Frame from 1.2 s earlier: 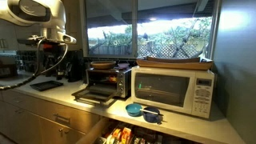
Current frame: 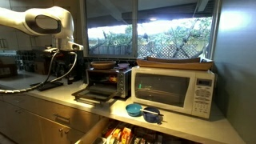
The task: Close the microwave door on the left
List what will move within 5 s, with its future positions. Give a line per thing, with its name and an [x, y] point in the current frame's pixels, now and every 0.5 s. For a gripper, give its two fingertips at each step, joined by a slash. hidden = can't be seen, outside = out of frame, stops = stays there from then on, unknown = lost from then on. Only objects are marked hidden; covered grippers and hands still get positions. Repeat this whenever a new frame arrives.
glass toaster oven door: [95, 94] [95, 94] [95, 94] [95, 94] [95, 94] [95, 94] [95, 94] [95, 94] [95, 92] [96, 88] [99, 85]
gripper: [70, 84]/[60, 81] [93, 91]/[86, 84] [96, 94]/[88, 87] [97, 99]/[89, 90] [103, 106]/[95, 96] [103, 105]/[96, 95] [106, 106]/[99, 96] [105, 105]/[99, 95] [104, 101]/[99, 91] [105, 92]/[99, 83] [107, 82]/[101, 74]

